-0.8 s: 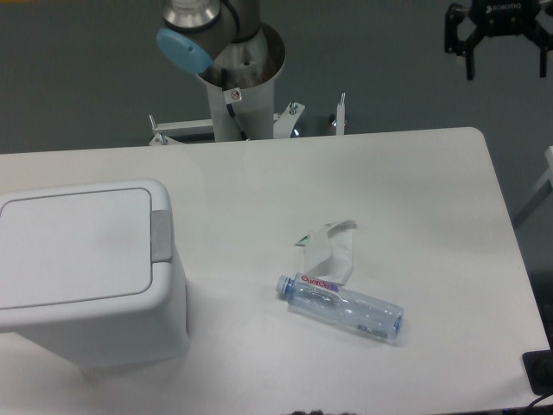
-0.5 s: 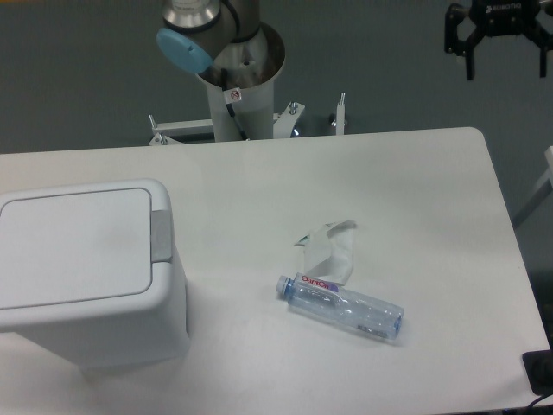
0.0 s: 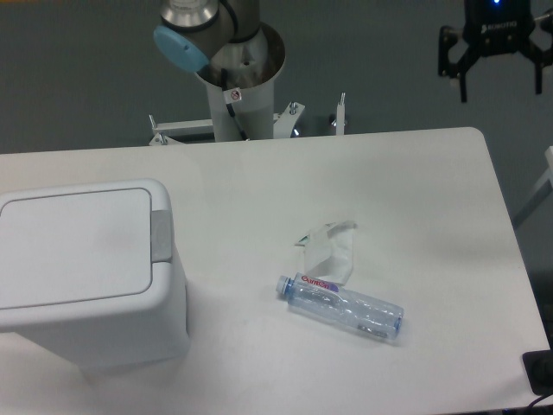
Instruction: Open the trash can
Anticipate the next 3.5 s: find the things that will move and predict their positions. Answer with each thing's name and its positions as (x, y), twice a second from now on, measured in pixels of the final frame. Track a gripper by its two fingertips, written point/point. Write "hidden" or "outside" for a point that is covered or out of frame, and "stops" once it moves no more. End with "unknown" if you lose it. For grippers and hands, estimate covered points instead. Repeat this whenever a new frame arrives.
white trash can lid: (74, 247) (74, 247) (74, 247) (74, 247) (74, 247) (74, 247) (29, 230) (6, 237)
gripper: (541, 86)/(471, 95) (476, 147)/(411, 163) (326, 226)/(268, 241) (258, 230)/(198, 242) (239, 230)/(179, 239) (227, 236)/(166, 245) stops

